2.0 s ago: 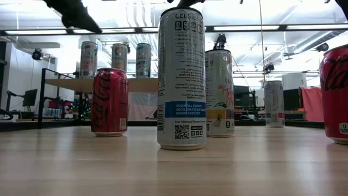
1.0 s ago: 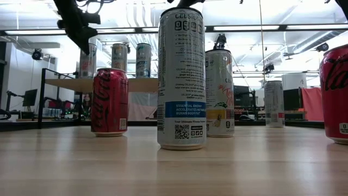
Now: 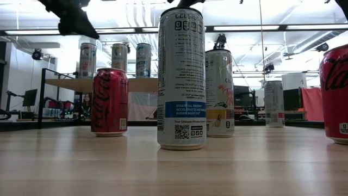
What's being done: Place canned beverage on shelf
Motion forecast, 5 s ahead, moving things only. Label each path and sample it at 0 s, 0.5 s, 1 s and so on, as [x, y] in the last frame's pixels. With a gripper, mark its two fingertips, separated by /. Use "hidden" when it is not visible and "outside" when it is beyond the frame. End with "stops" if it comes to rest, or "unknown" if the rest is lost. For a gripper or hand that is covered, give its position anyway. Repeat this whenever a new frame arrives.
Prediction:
robot's left gripper: [97, 39]/[97, 39] [83, 49]/[83, 49] [87, 56]/[87, 56] [89, 59]/[89, 59] [90, 61]/[90, 61] [95, 55]/[95, 55] [103, 29]/[103, 29] outside outside outside outside
robot's right gripper: [171, 4]/[177, 14] [169, 8]/[175, 18] [167, 12]/[174, 22] [168, 12]/[174, 22] [168, 12]/[174, 22] [168, 11]/[175, 21] [170, 9]/[180, 23] [191, 12]/[206, 27] [222, 3]/[239, 20] outside/[288, 4] outside/[344, 17]

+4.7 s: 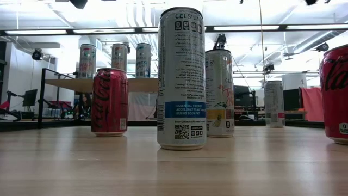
red Coca-Cola can: [344, 95] [344, 95] [343, 95] [338, 96] [326, 77] [281, 42] [195, 0] [184, 1] [177, 2] [171, 3] [166, 2]
robot's left gripper: outside outside outside outside outside outside outside outside [162, 4]/outside [178, 9]/outside [177, 10]/outside
robot's right gripper: outside/[312, 5] outside outside outside [347, 74]/[347, 77] [284, 12]/[290, 20] outside outside outside outside outside

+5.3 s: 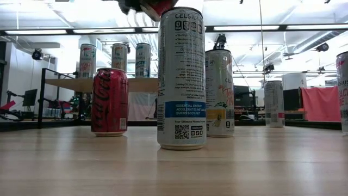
red Coca-Cola can: [162, 2] [146, 1] [134, 0] [139, 0] [143, 0] [146, 0] [157, 7] [162, 25] [159, 43] [160, 54] [162, 58]
robot's left gripper: [164, 4]/outside outside outside outside outside outside outside outside [119, 3]/outside stops
robot's right gripper: outside outside outside outside outside outside outside [153, 9]/[161, 18] [149, 30]/[156, 35] [150, 40]/[159, 44] [154, 48]/[162, 51]

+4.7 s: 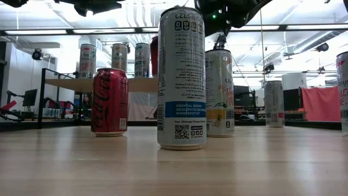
robot's left gripper: [120, 5]/outside [120, 5]/outside [120, 7]/outside [120, 19]/[124, 13] [126, 22]/[126, 21] [131, 24]/[130, 24] [123, 18]/[123, 17] stops
robot's right gripper: [152, 44]/[161, 49] [154, 48]/[163, 52] [153, 46]/[164, 51] [152, 31]/[162, 38] [154, 9]/[161, 16] [157, 25]/[157, 25] [159, 40]/[159, 40] [163, 42]/[163, 42] [167, 45]/[167, 45] [165, 45]/[165, 45] [167, 48]/[167, 48]

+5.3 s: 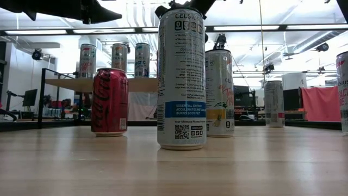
robot's left gripper: [121, 17]/[121, 17] [121, 16]/[121, 16] [121, 16]/[121, 16] [121, 16]/[121, 16] [120, 14]/[120, 14] outside outside outside outside outside outside
robot's right gripper: [169, 49]/[169, 49] [166, 50]/[166, 50] [168, 51]/[168, 51] [167, 41]/[167, 41] [184, 23]/[184, 23] [202, 22]/[202, 22] [224, 18]/[225, 19] [216, 21]/[228, 32] [215, 41]/[233, 52] [215, 54]/[232, 62] [212, 77]/[226, 81]

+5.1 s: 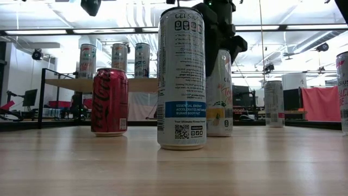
white and yellow pineapple Celsius can: [217, 93] [204, 43] [154, 8] [150, 11] [146, 15] [142, 17] [141, 14] [134, 4] [117, 1] [107, 0] [106, 0]
robot's left gripper: outside [131, 11]/[131, 11] outside outside [130, 14]/[133, 17] [133, 24]/[139, 29] [133, 22]/[138, 26] [133, 11]/[135, 8] outside outside outside
robot's right gripper: [212, 76]/[224, 79] [206, 26]/[213, 35] outside/[166, 4] [148, 3]/[155, 13] [147, 4]/[154, 14] [146, 2]/[153, 13] outside/[152, 12] outside outside outside outside

